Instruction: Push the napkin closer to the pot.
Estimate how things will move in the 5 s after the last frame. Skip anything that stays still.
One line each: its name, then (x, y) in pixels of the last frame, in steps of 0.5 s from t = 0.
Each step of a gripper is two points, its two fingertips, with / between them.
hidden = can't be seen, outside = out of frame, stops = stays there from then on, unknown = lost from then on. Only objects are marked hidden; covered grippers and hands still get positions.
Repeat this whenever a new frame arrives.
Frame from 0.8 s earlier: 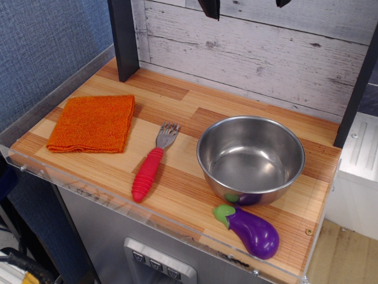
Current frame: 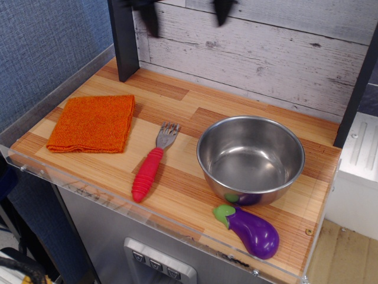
orange napkin: (93, 124) (93, 124) (93, 124) (93, 124) (93, 124) (93, 124) (100, 120) (126, 115) (168, 110) (203, 111) (226, 115)
red-handled fork: (154, 162) (154, 162) (154, 162) (154, 162) (154, 162) (154, 162) (154, 162) (157, 163) (166, 165) (171, 167) (171, 167)
black gripper: (156, 37)/(221, 25) (97, 63)/(151, 44) (68, 88)/(115, 68) (56, 113)/(100, 95) (55, 130)/(95, 114) (59, 138)/(97, 122) (70, 135)/(106, 119) (98, 129)/(132, 114) (141, 122)/(174, 109) (174, 122)/(208, 111) (196, 126)/(233, 117)

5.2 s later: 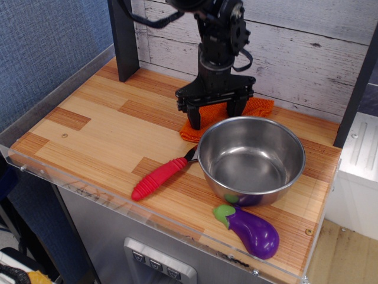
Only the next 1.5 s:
black gripper: (196, 130)/(233, 120) (192, 117)/(231, 108) (184, 83)/(225, 73) (172, 48)/(216, 33)

